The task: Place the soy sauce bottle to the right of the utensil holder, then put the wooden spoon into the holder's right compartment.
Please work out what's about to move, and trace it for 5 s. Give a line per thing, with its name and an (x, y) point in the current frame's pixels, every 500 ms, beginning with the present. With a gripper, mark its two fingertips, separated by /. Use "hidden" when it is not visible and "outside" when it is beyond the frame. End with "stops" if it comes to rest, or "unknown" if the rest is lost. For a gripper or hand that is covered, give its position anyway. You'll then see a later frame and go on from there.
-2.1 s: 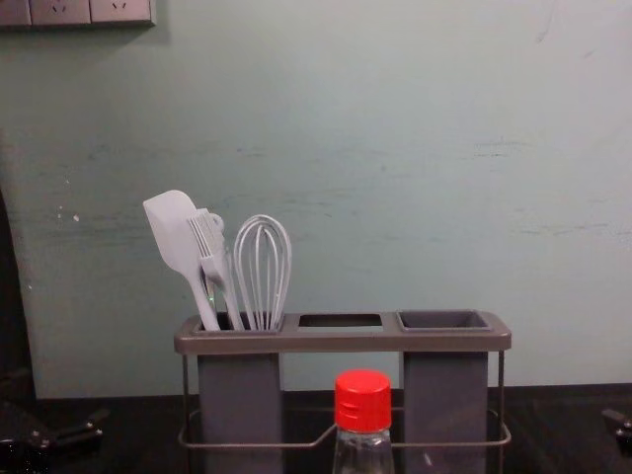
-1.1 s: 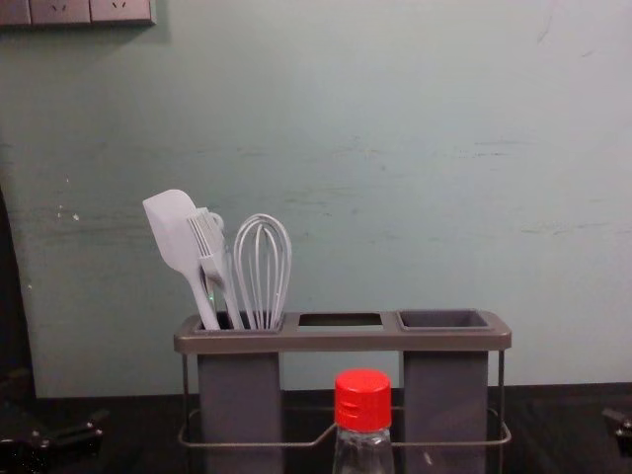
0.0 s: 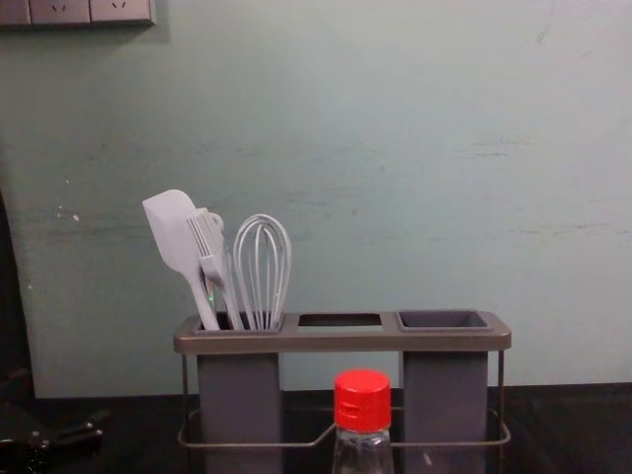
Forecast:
soy sauce bottle with red cap: (362, 427) (362, 427) (362, 427) (362, 427) (362, 427) (362, 427) (362, 427) (362, 427) (362, 427) (366, 420) (436, 402)
robot's right gripper: outside outside (600, 421)/outside (477, 472)/(504, 398) (402, 466)/(435, 394) (342, 446)/(384, 383) (313, 438)/(357, 379) (314, 435)/(355, 380) (324, 420)/(346, 391) (328, 417)/(345, 394) (383, 340)/(401, 320)

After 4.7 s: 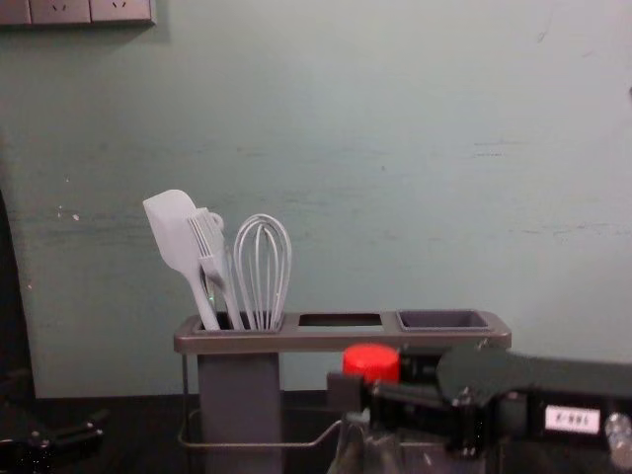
soy sauce bottle with red cap: (368, 416) (481, 392) hidden hidden hidden (600, 387) (577, 387) (568, 387) (568, 389) (571, 391) (572, 394)
robot's right gripper: (334, 391)/(352, 369) (442, 328)/(459, 309) (624, 347)/outside outside (611, 307)/(630, 296) (577, 316)/(595, 304) (552, 316)/(571, 305) (542, 314)/(561, 302) (546, 318)/(565, 306) (548, 324)/(567, 312) (545, 324)/(568, 310)

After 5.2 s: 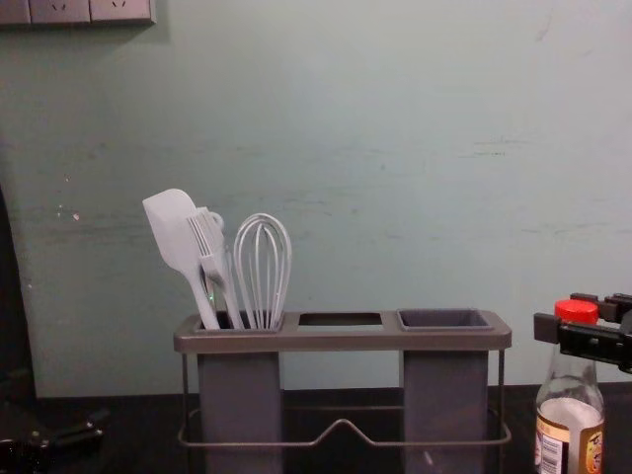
robot's right gripper: (540, 327)/(571, 307) (533, 333)/(582, 303) (548, 274)/(600, 242) (525, 223)/(576, 186) (447, 313)/(500, 263) outside/(481, 431) outside outside outside outside outside

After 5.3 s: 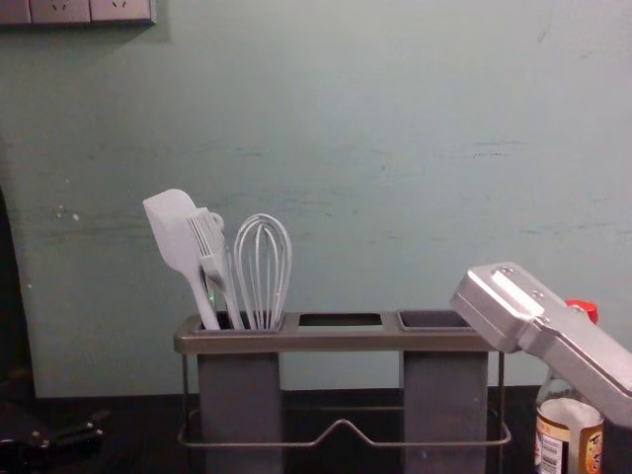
wooden spoon: hidden hidden hidden hidden hidden (453, 365) (446, 285) (438, 205) (424, 179) (405, 190) (415, 199)
robot's right gripper: outside outside outside outside outside (375, 310)/(439, 272) (391, 101)/(457, 80) (375, 91)/(441, 72) (338, 115)/(400, 95) (332, 128)/(392, 108) (342, 144)/(402, 123)

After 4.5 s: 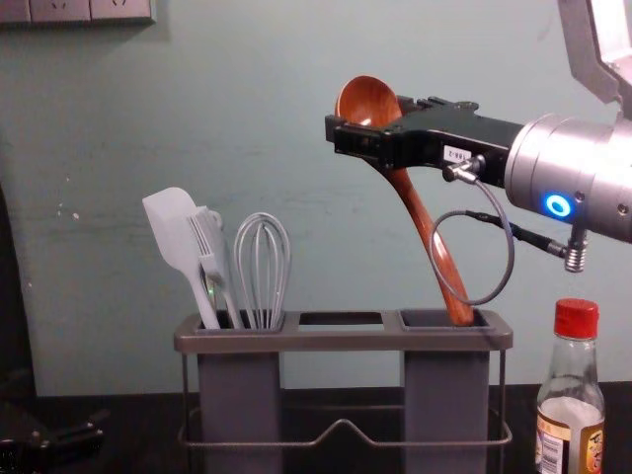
wooden spoon: (405, 190) (415, 199) (427, 212) (436, 237) (441, 268) (445, 287) (442, 300) (433, 308) (424, 316) (416, 322) (416, 322)
robot's right gripper: (332, 128)/(392, 108) (342, 144)/(402, 123) (369, 148)/(430, 128) (391, 173)/(451, 154) (402, 207)/(462, 187) (406, 229)/(465, 209) (404, 244)/(462, 224) (398, 244)/(468, 220) (403, 223)/(475, 195) (449, 186)/(531, 157) (558, 196)/outside

